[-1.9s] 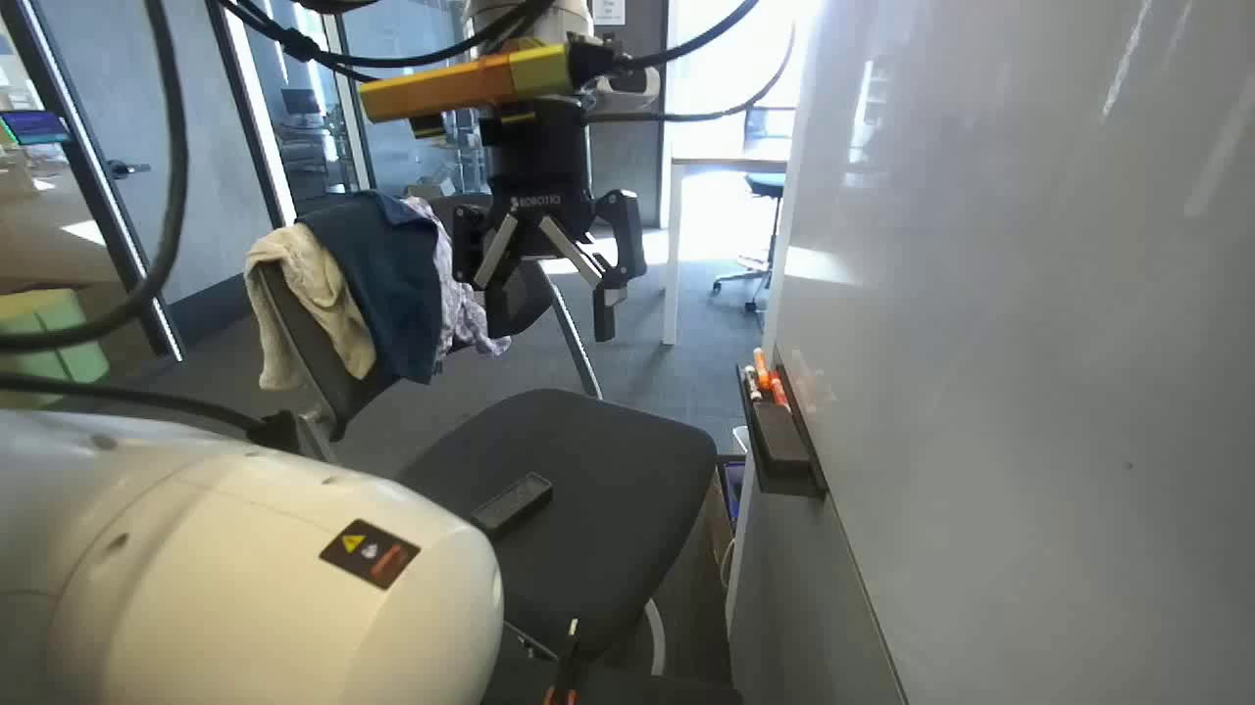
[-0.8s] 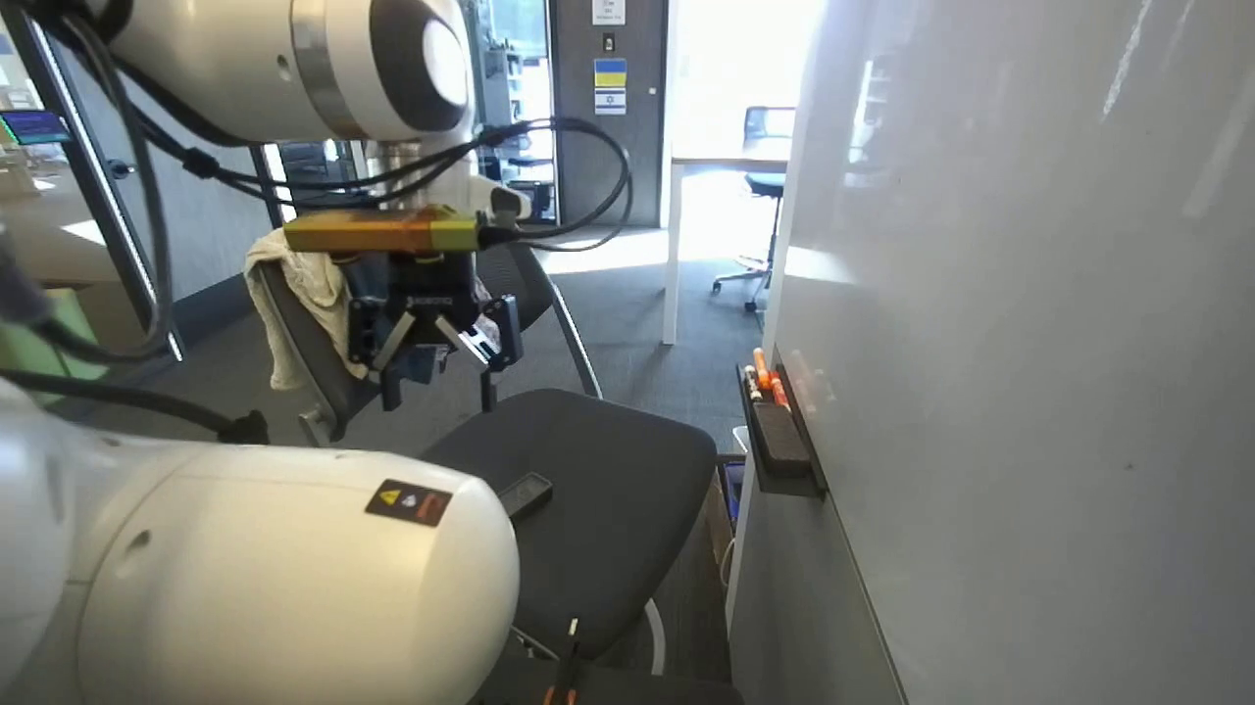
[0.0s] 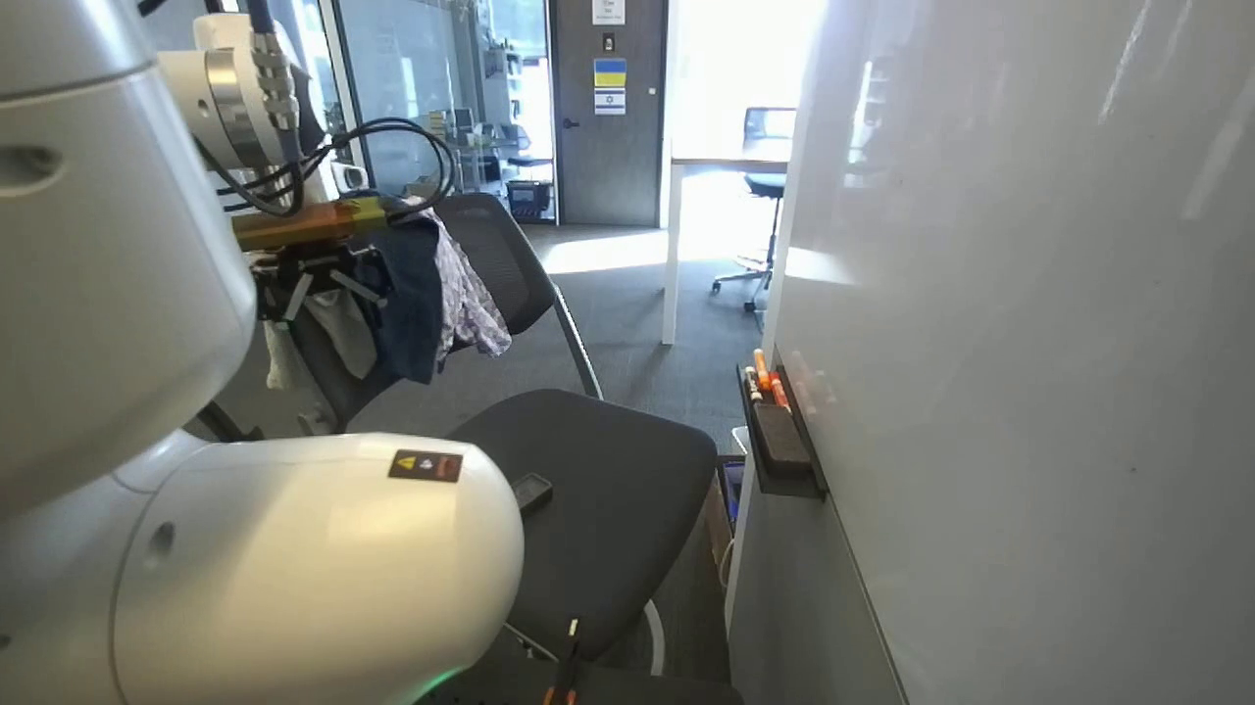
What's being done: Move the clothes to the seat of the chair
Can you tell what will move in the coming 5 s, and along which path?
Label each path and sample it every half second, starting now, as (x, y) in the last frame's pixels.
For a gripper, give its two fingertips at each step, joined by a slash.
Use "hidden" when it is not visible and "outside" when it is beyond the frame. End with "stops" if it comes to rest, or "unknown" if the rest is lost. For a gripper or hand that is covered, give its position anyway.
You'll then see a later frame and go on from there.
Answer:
dark blue shirt: (380, 280) (384, 280) (391, 280) (398, 280) (400, 273) (413, 234) (450, 204) (494, 179) (508, 197) (483, 263) (463, 322)
cream garment: (308, 304) (313, 302) (316, 301) (319, 300) (320, 298) (318, 293) (324, 288) (332, 284) (334, 284) (326, 289) (319, 293)
gripper: (378, 326)/(306, 345) (380, 271)/(322, 301) (378, 246)/(329, 280) (418, 276)/(393, 294) (418, 273)/(416, 274) (443, 168)/(440, 169) (522, 71)/(519, 72) outside (623, 32)/(620, 35) (572, 199)/(570, 200) (567, 346)/(564, 348)

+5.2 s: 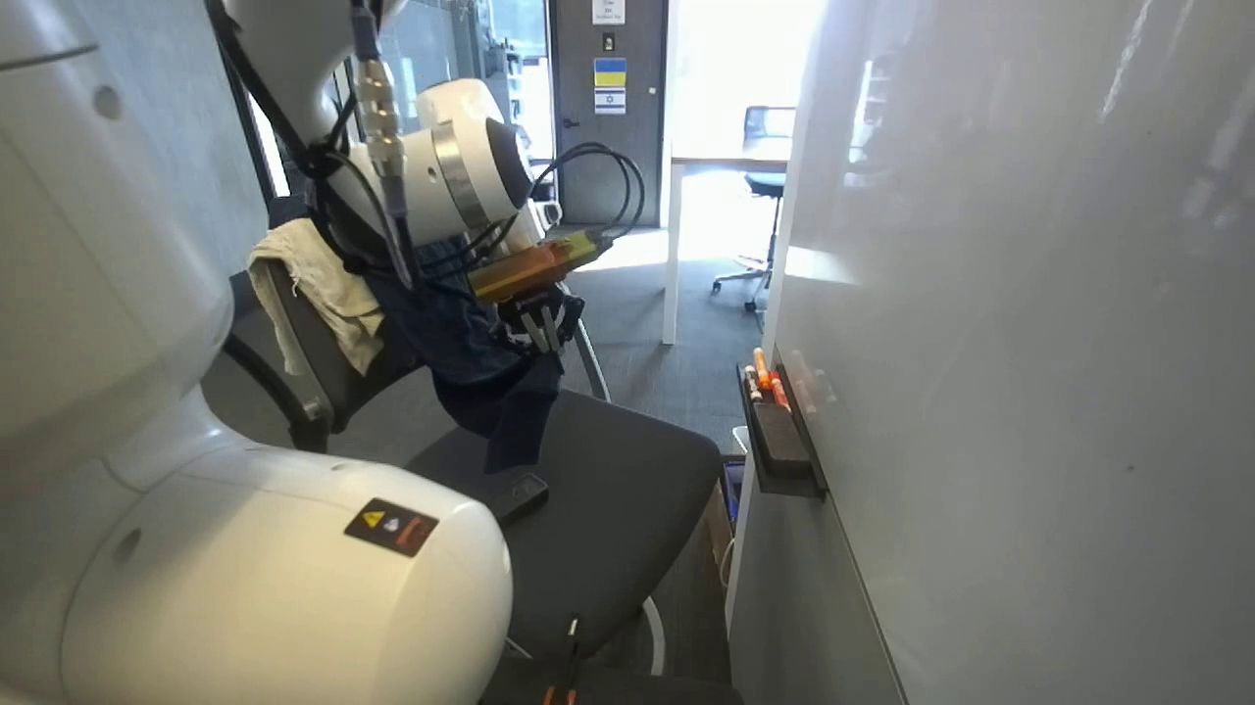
dark blue shirt: (461, 341) (461, 365) (459, 369) (452, 358) (449, 352) stops
gripper: (560, 371)/(556, 373) (551, 409)/(547, 411) (544, 415)/(521, 426) (521, 333)/(468, 359) (398, 282)/(335, 304) (360, 266)/(295, 288) (359, 273)/(293, 294) (356, 270)/(298, 293) (368, 252)/(316, 276) (384, 238)/(331, 261) (387, 244)/(334, 265)

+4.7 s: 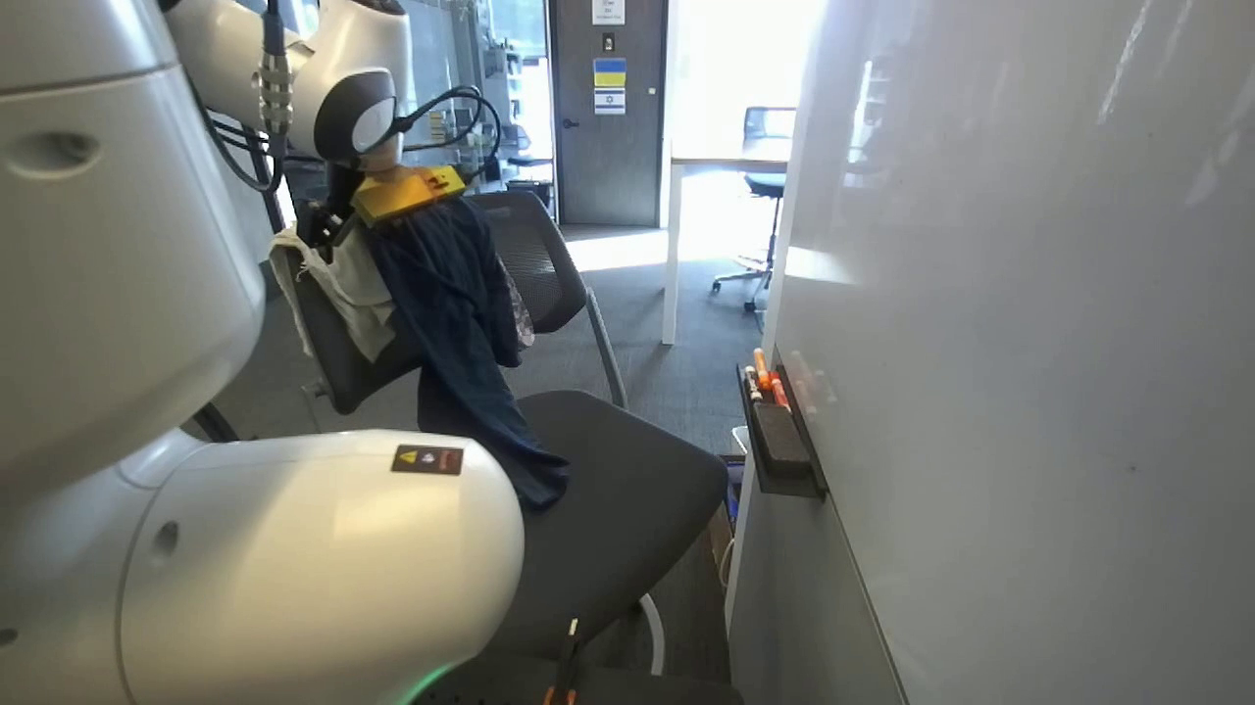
dark blue shirt: (457, 349) (459, 349) (461, 349) (462, 349) (465, 345) (466, 323) (484, 290) (502, 328) (519, 367) (536, 403) (547, 430)
cream garment: (335, 284) (337, 282) (339, 282) (342, 281) (347, 278) (367, 260) (404, 225) (434, 295) (464, 365) (489, 425) (493, 448)
gripper: (383, 239)/(329, 260) (396, 257)/(346, 280) (408, 256)/(363, 282) (398, 265)/(378, 277) (399, 257)/(395, 259) (433, 181)/(429, 183) (467, 134)/(464, 138) (539, 183)/(537, 187) (549, 260)/(547, 265) (497, 297)/(494, 301) (525, 281)/(507, 296)

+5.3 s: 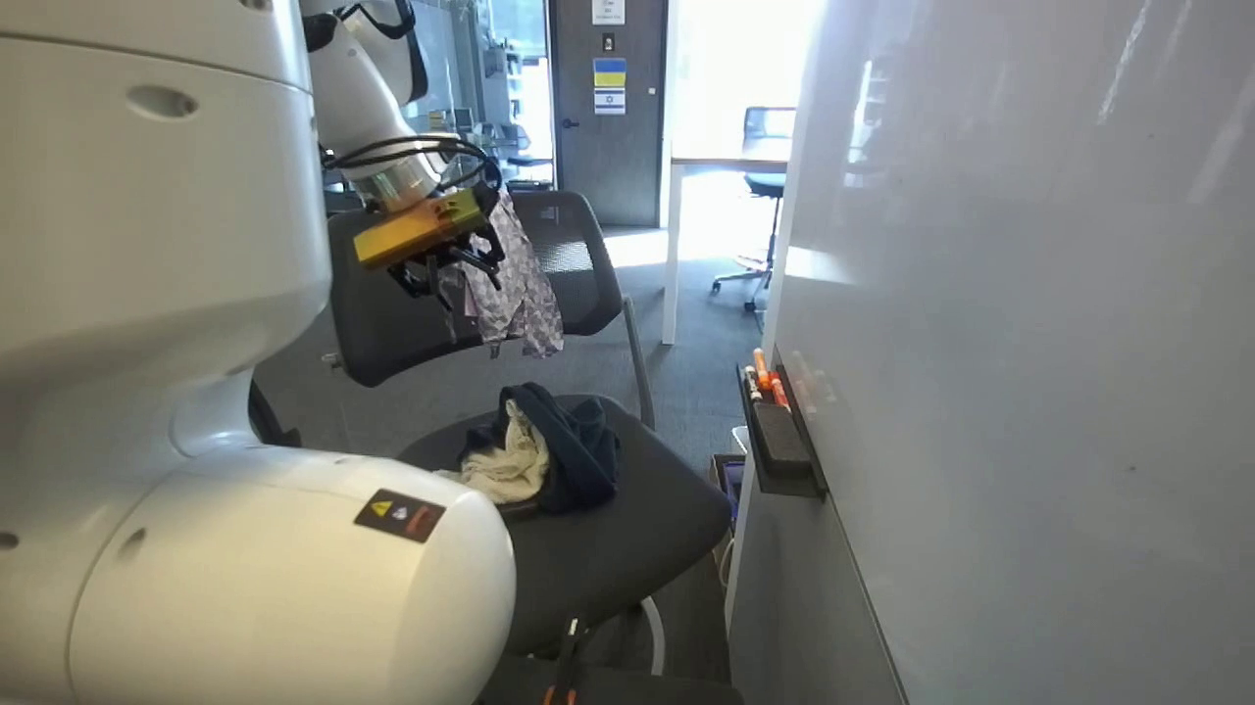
purple checkered garment: (494, 270) (494, 270) (494, 270) (494, 270) (494, 270) (494, 270) (494, 270) (494, 270) (494, 270) (487, 240) (477, 198)
gripper: (498, 288)/(456, 307) (421, 257)/(362, 274) (427, 230)/(375, 251) (449, 207)/(399, 226) (434, 236)/(380, 250) (452, 227)/(399, 242) (482, 224)/(433, 243) (486, 242)/(437, 257) (482, 244)/(451, 252) (474, 244)/(469, 245) (464, 194)/(460, 196)

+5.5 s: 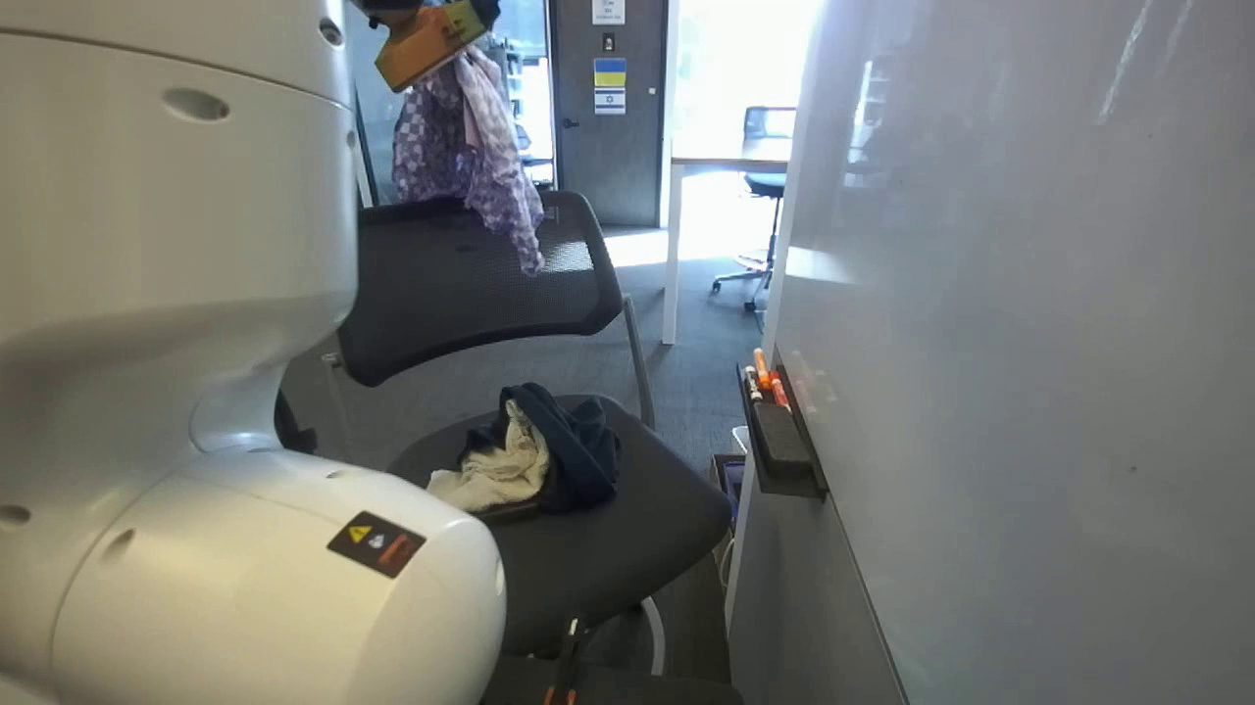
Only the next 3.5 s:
purple checkered garment: (467, 153) (502, 168) (543, 265) (558, 378) (548, 426) (549, 443) stops
gripper: (469, 60)/(465, 62) (499, 63)/(496, 66) (586, 159)/(582, 162) (512, 278)/(507, 280) (552, 361)/(548, 363) (553, 392)/(548, 393) (550, 387)/(533, 389) (551, 352)/(503, 358)

